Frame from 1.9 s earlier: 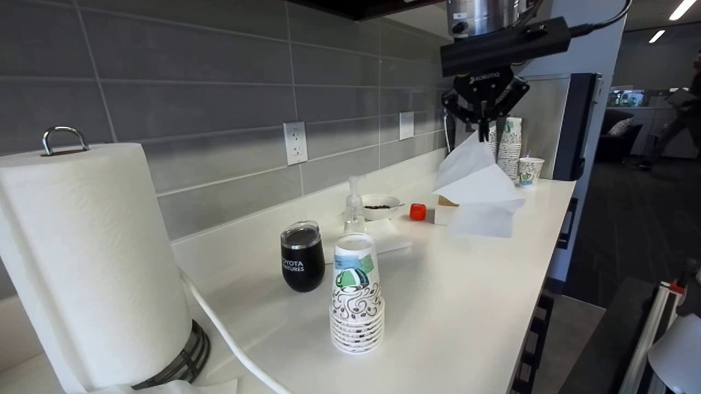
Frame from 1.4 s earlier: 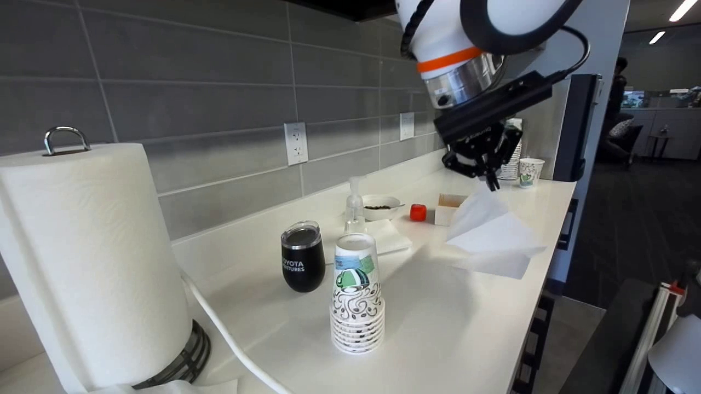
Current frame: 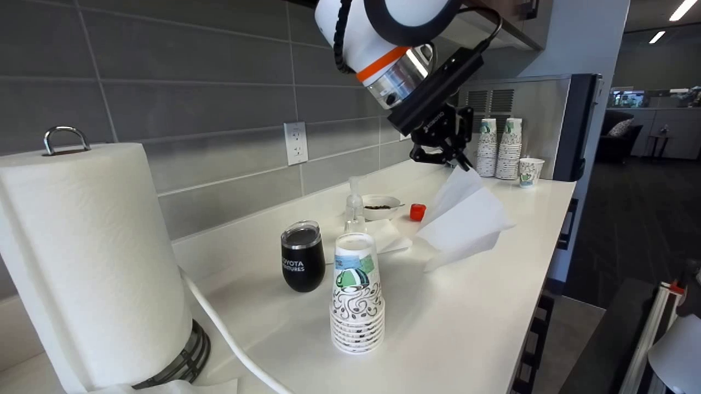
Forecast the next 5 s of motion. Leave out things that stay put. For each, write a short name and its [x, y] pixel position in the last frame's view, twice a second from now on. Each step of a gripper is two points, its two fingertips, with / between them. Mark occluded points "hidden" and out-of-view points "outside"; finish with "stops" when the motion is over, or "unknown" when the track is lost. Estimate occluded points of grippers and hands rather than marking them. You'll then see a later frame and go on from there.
white paper towel sheet: [461, 218] [459, 225] [451, 216] [458, 177] [485, 149] [484, 193] [451, 237] [428, 246] [410, 244] [394, 242] [390, 233]
gripper: [466, 166]/[466, 166] [467, 185]/[466, 185] [446, 172]/[446, 173] [466, 122]/[466, 122] [489, 92]/[489, 92] [478, 140]/[478, 140] [449, 201]/[449, 201] [429, 211]/[429, 212] [403, 206]/[402, 207] [378, 209]/[378, 210] [374, 196]/[374, 196]

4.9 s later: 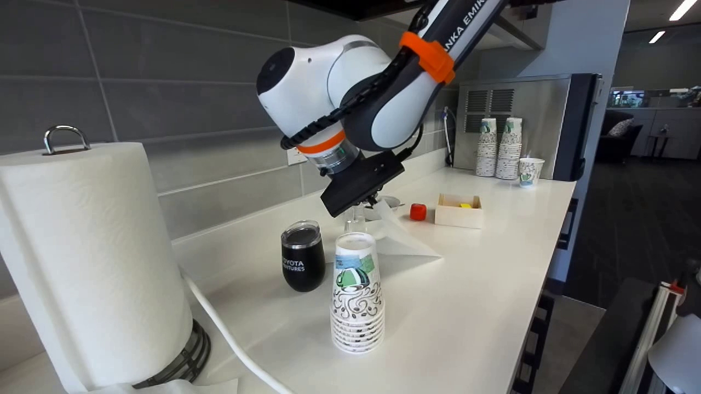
white paper towel sheet: [391, 239] [390, 218] [402, 197] [405, 197] [393, 192] [377, 180] [367, 180] [359, 178] [357, 192] [363, 225] [374, 263]
gripper: [374, 202]/[373, 202] [380, 172]/[380, 172] [396, 156]/[396, 157] [400, 159]/[400, 159] [387, 149]/[386, 149] [373, 142]/[373, 142] [363, 145]/[363, 145] [353, 140]/[353, 140] [336, 155]/[335, 155] [332, 196]/[332, 196] [362, 230]/[361, 230]

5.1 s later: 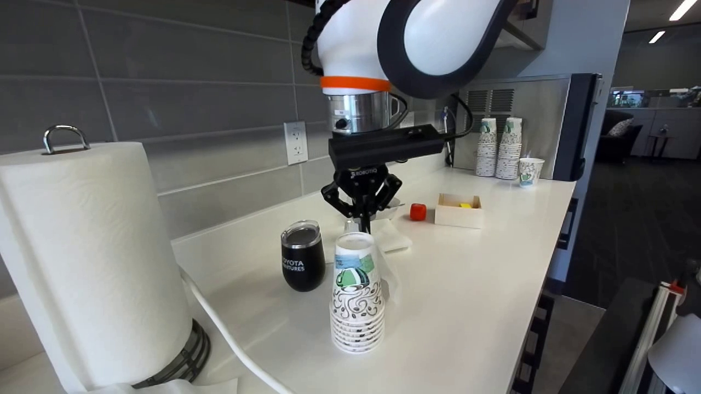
white paper towel sheet: [376, 268] [393, 249] [445, 245] [502, 252] [531, 258] [545, 253] [516, 235] [476, 238] [434, 249] [406, 232] [412, 237]
gripper: [365, 231]/[364, 232] [395, 213]/[394, 213] [458, 195]/[458, 195] [528, 203]/[527, 204] [559, 205]/[559, 206] [572, 202]/[572, 202] [528, 184]/[528, 184] [466, 204]/[466, 204] [426, 206]/[425, 206] [402, 184]/[402, 184] [398, 165]/[391, 164]

